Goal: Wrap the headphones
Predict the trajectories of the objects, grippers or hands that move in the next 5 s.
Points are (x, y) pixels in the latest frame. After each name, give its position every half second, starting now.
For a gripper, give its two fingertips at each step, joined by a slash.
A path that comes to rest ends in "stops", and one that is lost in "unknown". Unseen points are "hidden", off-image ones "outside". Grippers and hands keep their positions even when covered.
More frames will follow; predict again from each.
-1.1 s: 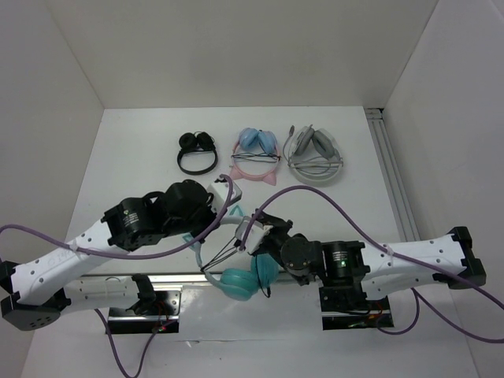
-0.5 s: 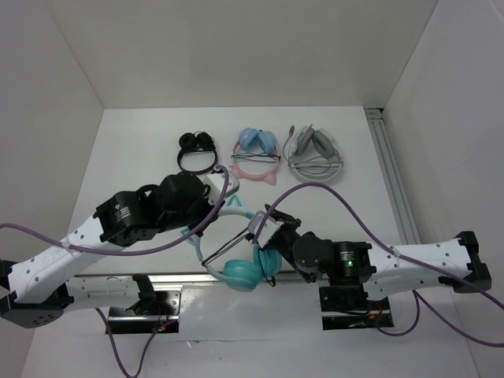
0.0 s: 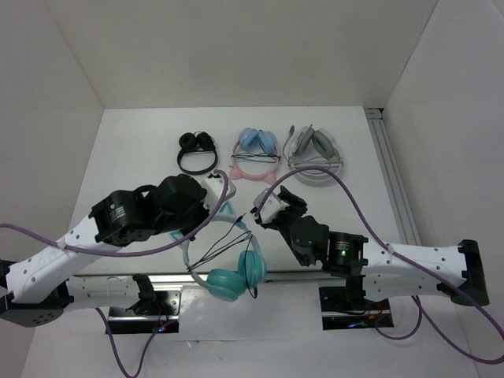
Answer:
teal cat-ear headphones with black cable: (222, 254) (219, 247) (214, 222) (205, 203) (198, 194) (223, 207) (271, 213) (320, 215) (335, 218) stops
robot's left gripper: (206, 218)/(208, 221) (200, 213)/(202, 216) (187, 202)/(190, 204) (170, 204)/(174, 204) (159, 199)/(162, 198) (187, 206)/(190, 206) (239, 207)/(242, 207) (290, 207)/(293, 207) (305, 211)/(308, 211) (286, 207)/(310, 209) (216, 202)/(245, 202)
robot's right gripper: (267, 198)/(280, 186) (272, 187)/(287, 176) (279, 169)/(304, 162) (276, 175)/(307, 168) (270, 186)/(299, 177) (280, 182)/(310, 176) (301, 170)/(332, 166) (318, 163)/(348, 159) (323, 166)/(354, 162) (316, 172)/(346, 166) (304, 177)/(333, 170)

